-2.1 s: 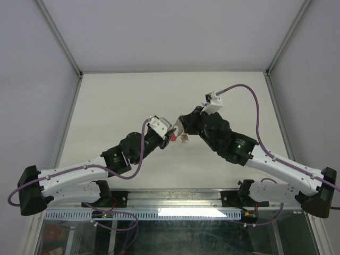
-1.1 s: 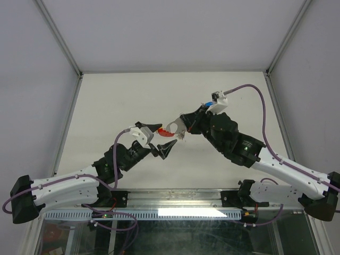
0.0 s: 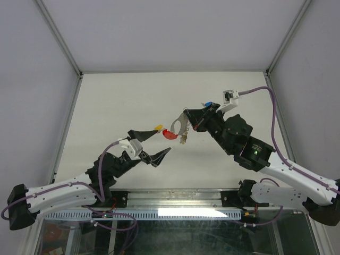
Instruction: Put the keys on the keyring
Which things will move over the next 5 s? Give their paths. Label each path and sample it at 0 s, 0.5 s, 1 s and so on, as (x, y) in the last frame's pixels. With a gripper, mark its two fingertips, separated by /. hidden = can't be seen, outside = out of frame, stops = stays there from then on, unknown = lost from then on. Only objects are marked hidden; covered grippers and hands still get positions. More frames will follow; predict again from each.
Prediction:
metal keyring with red handle: (178, 127) (177, 128) (175, 128) (174, 129) (173, 129) (172, 132) (173, 135) (173, 139) (173, 142) (174, 146) (174, 149)
robot's left gripper: (158, 131)/(170, 147) (167, 129)/(176, 140) (172, 123)/(178, 130) (177, 125)/(178, 127) (175, 124)/(175, 125) (174, 126)/(174, 127) (175, 125)/(176, 126) (176, 126)/(177, 127) (173, 125)/(180, 138) (171, 135)/(174, 145) (171, 136)/(174, 150)
robot's right gripper: (186, 110)/(186, 110) (183, 111)/(183, 111) (181, 112)/(181, 112) (177, 116)/(177, 116) (177, 117)/(177, 117) (175, 119)/(175, 119) (177, 115)/(177, 115) (178, 117)/(178, 117) (181, 123)/(181, 123) (179, 140)/(179, 140) (179, 139)/(179, 139)

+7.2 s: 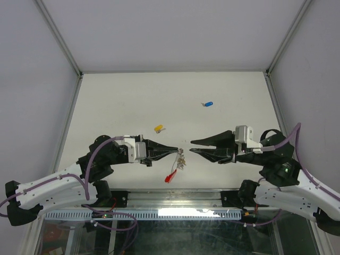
metal keyring with red handle: (176, 165) (176, 165) (176, 164) (177, 162) (183, 160) (184, 155) (186, 153) (191, 155) stops
robot's left gripper: (178, 149)/(178, 150) (179, 147)/(179, 148) (179, 147)/(179, 148) (177, 142)/(178, 147) (163, 119)/(173, 133) (166, 120)/(177, 132) (159, 108)/(173, 115) (155, 118)/(169, 118) (151, 129)/(161, 127) (153, 127)/(159, 126) (155, 129)/(158, 129)
robot's right gripper: (189, 148)/(189, 142) (182, 155)/(183, 148) (178, 153)/(179, 148) (178, 149)/(178, 149) (185, 149)/(185, 149) (186, 142)/(186, 142) (187, 131)/(187, 131) (194, 138)/(194, 138) (195, 141)/(195, 141) (194, 144)/(194, 144) (193, 145)/(193, 145)

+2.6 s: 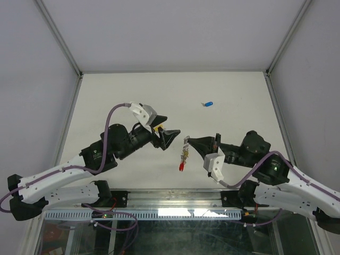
metal keyring with red handle: (184, 154) (186, 152) (190, 155) (189, 156) (189, 156) (190, 157) (189, 157) (183, 158) (176, 162) (174, 150) (174, 154)
key with yellow tag: (160, 129) (160, 129) (160, 129) (160, 129) (160, 129) hidden (160, 132) (164, 122) (165, 119) (167, 131) (169, 135)
robot's left gripper: (167, 118)/(179, 129) (158, 108)/(173, 113) (153, 124)/(166, 123) (152, 128)/(160, 126) (153, 128)/(159, 127) (155, 129)/(157, 129) (156, 128)/(156, 128) (162, 118)/(162, 118) (166, 116)/(166, 116) (165, 126)/(165, 127) (167, 129)/(167, 130)
robot's right gripper: (187, 140)/(187, 140) (188, 133)/(188, 133) (194, 138)/(194, 138) (194, 143)/(194, 143) (193, 144)/(193, 144) (193, 145)/(193, 145) (193, 145)/(193, 145) (188, 148)/(188, 148) (179, 149)/(179, 149) (175, 135)/(175, 135) (176, 138)/(176, 138)

